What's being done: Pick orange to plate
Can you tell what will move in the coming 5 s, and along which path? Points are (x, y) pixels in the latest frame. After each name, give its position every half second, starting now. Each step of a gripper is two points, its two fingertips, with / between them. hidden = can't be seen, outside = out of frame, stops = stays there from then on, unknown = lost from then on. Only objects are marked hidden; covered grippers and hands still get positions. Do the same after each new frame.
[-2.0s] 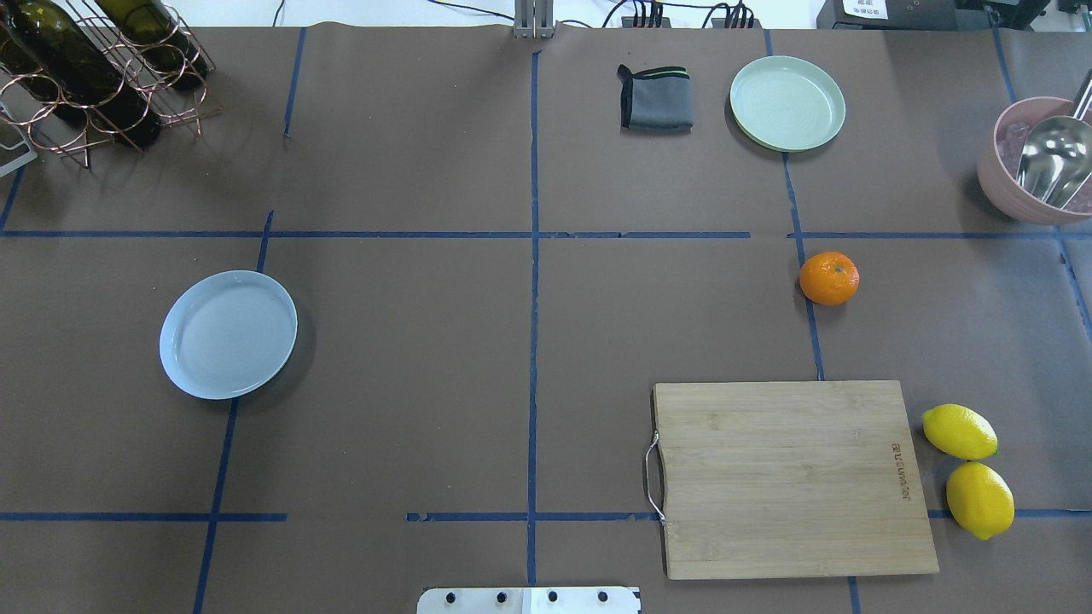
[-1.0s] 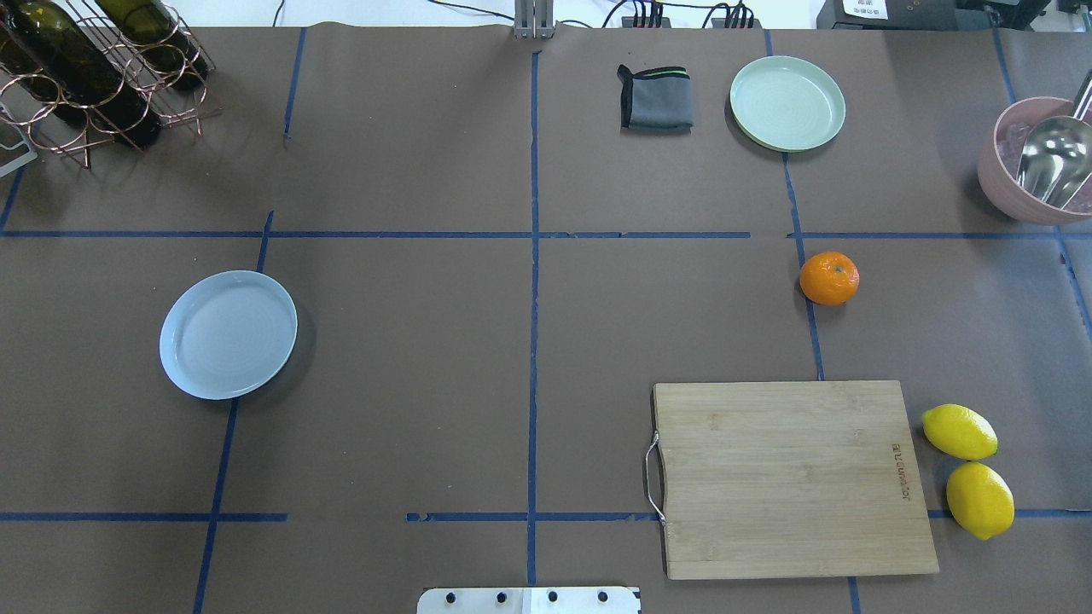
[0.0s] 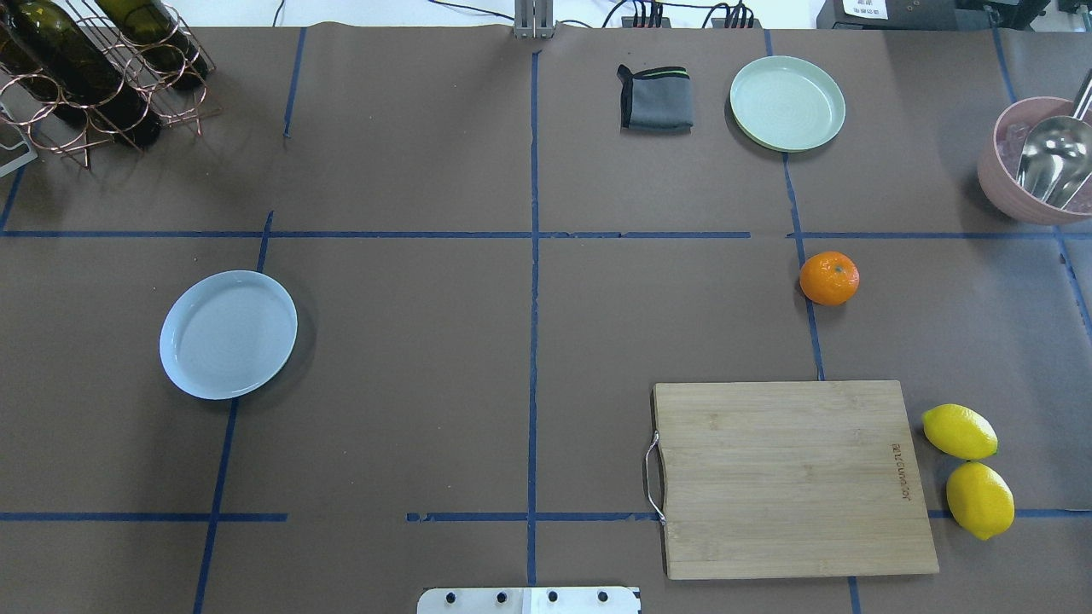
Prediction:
light blue plate: (229, 334) (229, 334) (229, 334) (230, 334) (251, 328) (304, 305) (423, 270) (532, 294) (543, 313) stops
robot's left gripper: outside (12, 268)/(61, 289) (104, 322)/(152, 326) (154, 332)/(191, 330) (181, 328)/(182, 328) (226, 307)/(227, 307) (374, 254)/(375, 254) (468, 286)/(469, 285) (481, 304)/(482, 303) (459, 300)/(495, 300) (389, 251)/(449, 261)

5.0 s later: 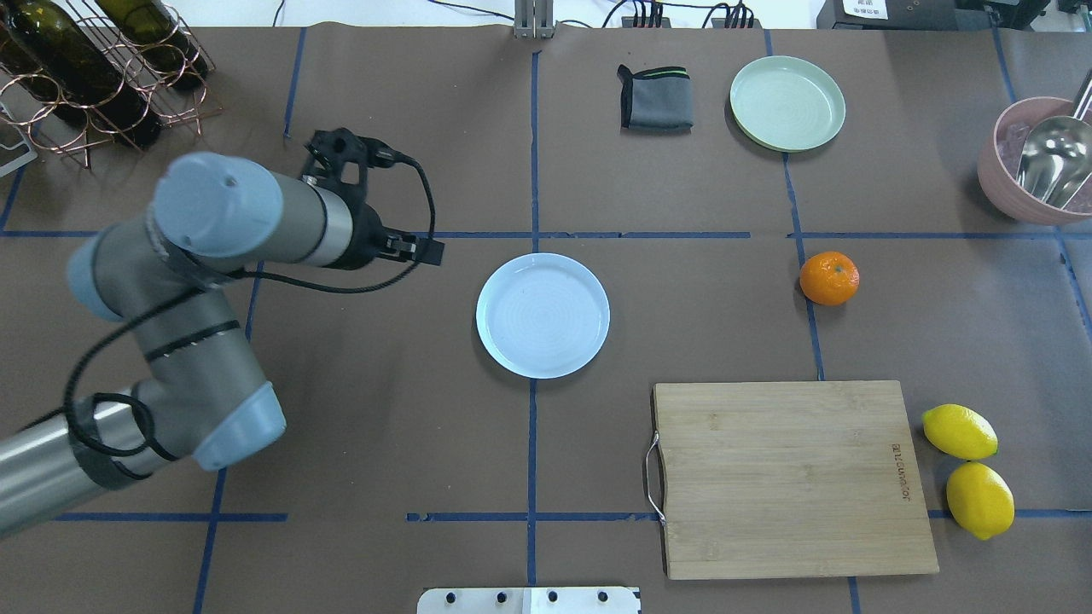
orange: (829, 278) (829, 278) (829, 278) (829, 278) (829, 278) (827, 278) (821, 276) (815, 275) (759, 281) (654, 292) (549, 304)
robot's left gripper: (378, 243)/(438, 255) (184, 155)/(244, 181) outside outside outside outside outside outside stops
robot's right gripper: outside outside (1068, 224)/outside (905, 246)/(966, 230) (823, 272)/(886, 258) (796, 269)/(855, 255) (803, 275)/(862, 261) (800, 282)/(850, 270) (724, 258)/(774, 251) (584, 261)/(637, 260) (519, 295)/(569, 296)

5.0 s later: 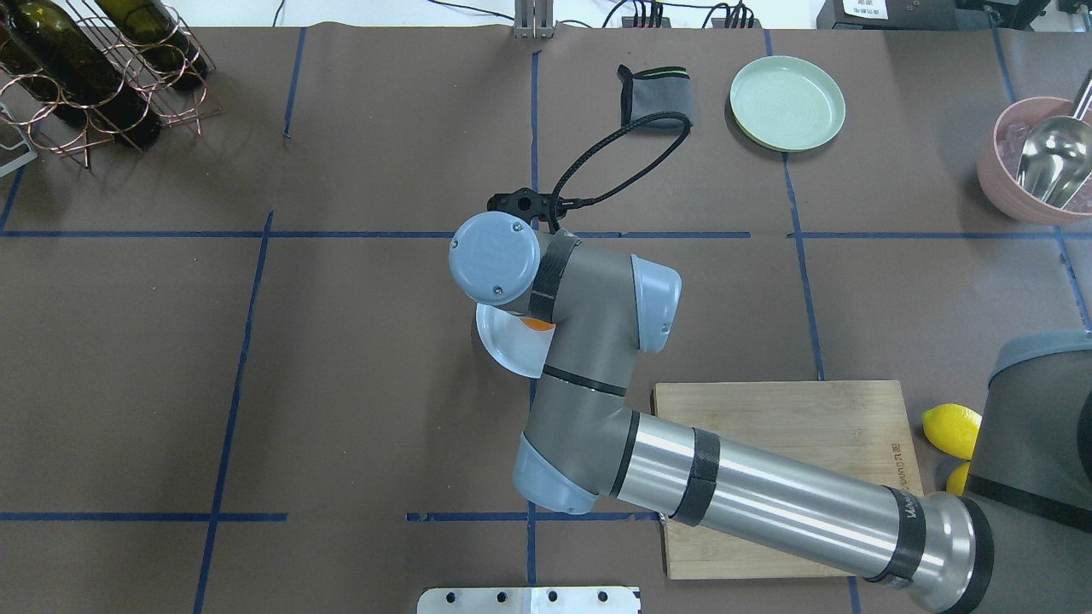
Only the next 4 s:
robot's right gripper: (518, 298)/(569, 299) (514, 307)/(568, 308) (528, 259)/(594, 259) (689, 189)/(761, 179) (966, 169)/(1031, 142) outside outside stops

